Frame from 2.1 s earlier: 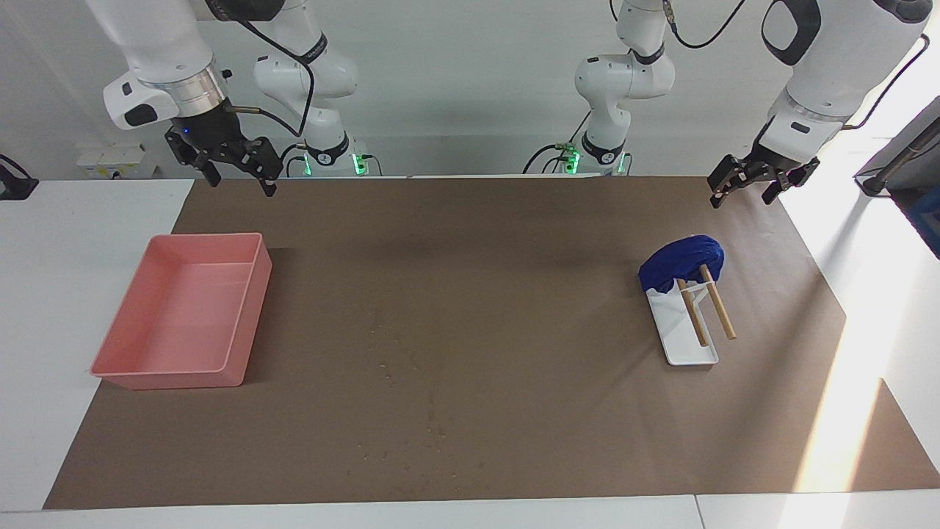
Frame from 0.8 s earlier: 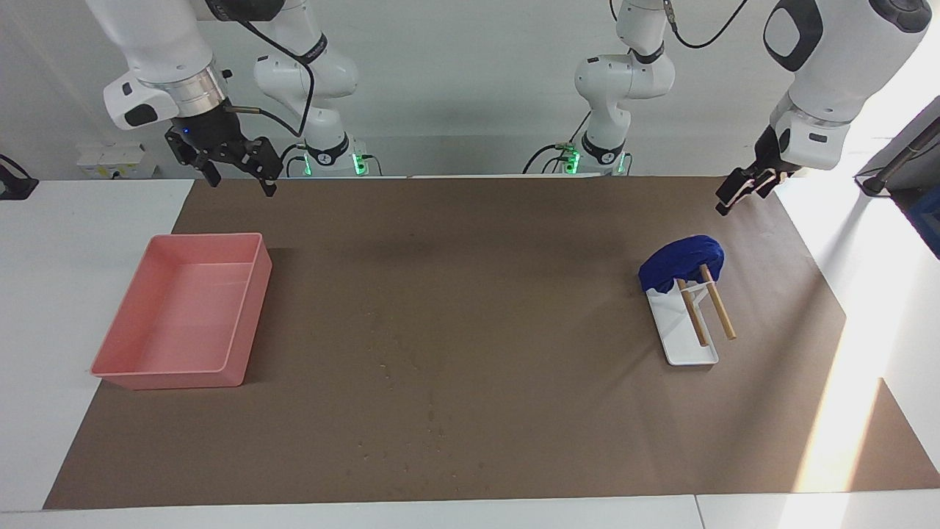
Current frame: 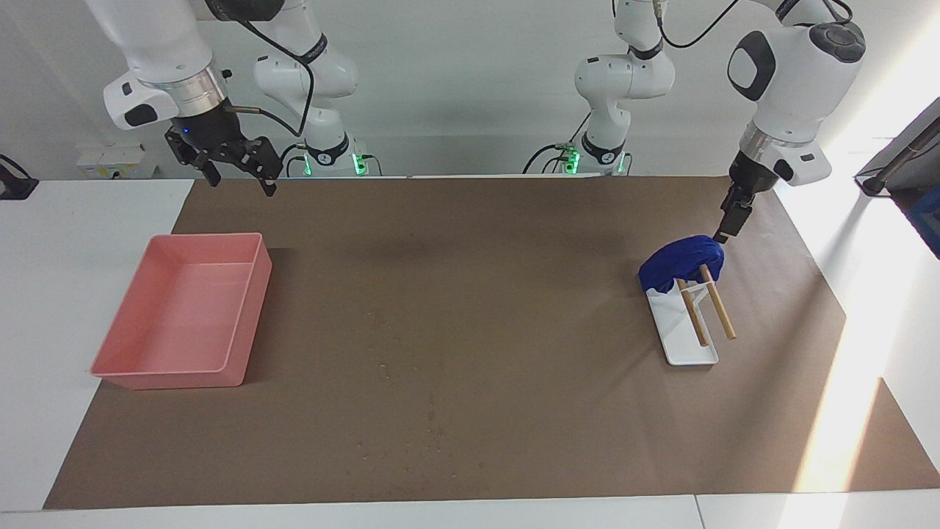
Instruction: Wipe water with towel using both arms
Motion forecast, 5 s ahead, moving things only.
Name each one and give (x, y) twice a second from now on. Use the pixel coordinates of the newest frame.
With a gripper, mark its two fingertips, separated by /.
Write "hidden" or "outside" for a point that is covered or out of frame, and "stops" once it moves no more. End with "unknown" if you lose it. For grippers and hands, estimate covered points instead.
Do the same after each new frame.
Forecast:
blue towel: (681, 262) (681, 262) (681, 262) (681, 263) (680, 261) (675, 246) (603, 229) (559, 219) (524, 213) (508, 208) (491, 189)
robot's left gripper: (721, 243)/(725, 213) (723, 258)/(717, 227) (715, 270)/(710, 238) (711, 265)/(709, 250) (711, 258)/(710, 250) (704, 236)/(704, 229) (633, 216)/(631, 209) (563, 198)/(560, 191) (540, 192)/(536, 186) (526, 189)/(521, 183) (508, 167)/(503, 160)
robot's right gripper: (218, 182)/(270, 191) (218, 182)/(270, 191) (218, 182)/(270, 191) (218, 182)/(270, 191) (218, 182)/(270, 191) (218, 182)/(270, 191) (221, 181)/(273, 190) (270, 175)/(317, 187) (367, 160)/(401, 178) (429, 159)/(453, 180) (465, 163)/(486, 186)

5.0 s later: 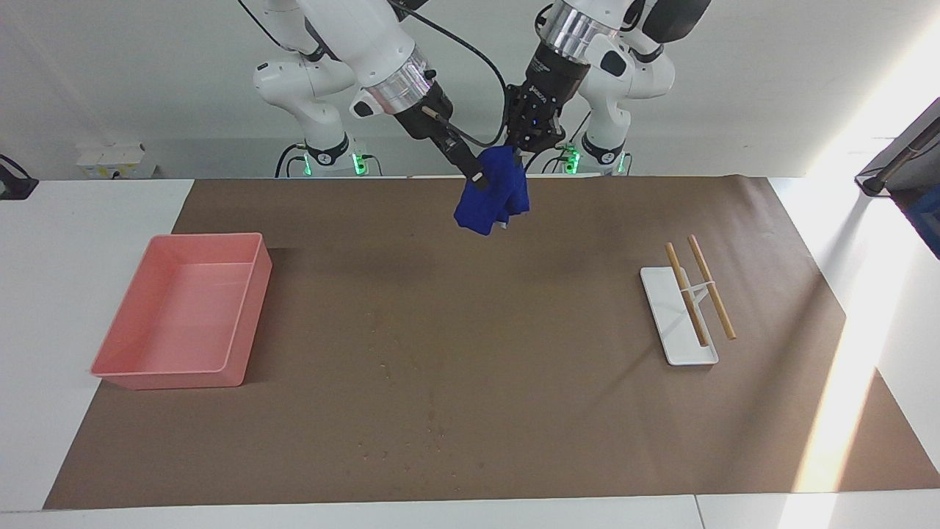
blue towel: (492, 191) (479, 171) (480, 170) (473, 176) (449, 190) (431, 240) (411, 314) (415, 371) (419, 385) (416, 382) (393, 353)
robot's left gripper: (511, 171)/(506, 165) (494, 141)/(489, 135) (494, 142)/(489, 136) (504, 148)/(487, 123) (569, 170)/(559, 139) (652, 178)/(653, 149) (715, 175)/(732, 154) (714, 167)/(740, 149) (726, 186)/(763, 173) (721, 215)/(761, 203) (715, 219)/(758, 208)
robot's right gripper: (463, 162)/(484, 186) (470, 167)/(489, 189) (481, 180)/(484, 184) (470, 185)/(473, 189) (454, 194)/(458, 198) (416, 228)/(420, 231) (412, 311)/(416, 314) (418, 386)/(422, 388) (422, 392)/(427, 394) (403, 379)/(408, 381) (383, 353)/(387, 355)

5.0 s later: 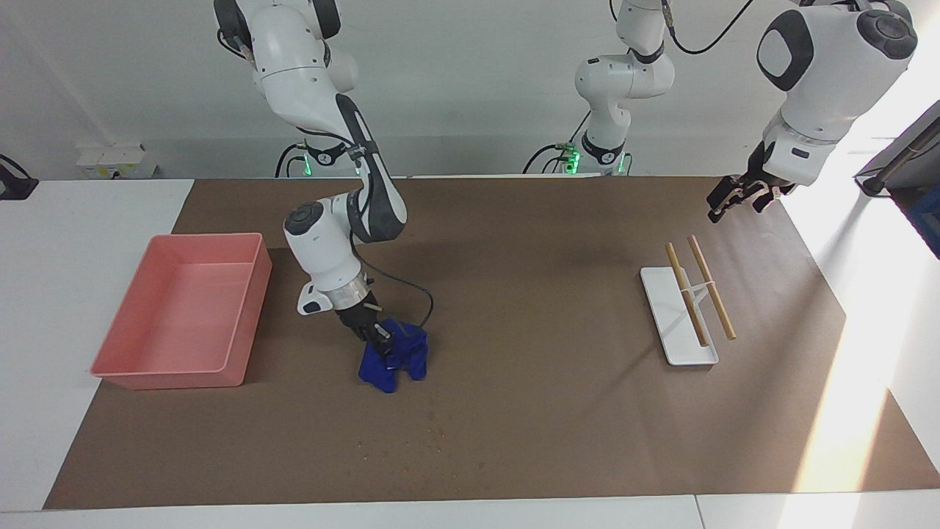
blue towel: (394, 356) (385, 324) (359, 288) (358, 270) (281, 243) (205, 245) (193, 276) (209, 288) (219, 291) stops
robot's right gripper: (384, 356)/(388, 358) (372, 320)/(376, 322) (349, 289)/(353, 291) (349, 268)/(354, 270) (279, 240)/(285, 242) (182, 235)/(190, 237) (181, 273)/(188, 274) (194, 280)/(211, 282) (185, 263)/(230, 267) (243, 230)/(291, 238) (239, 197)/(289, 207)

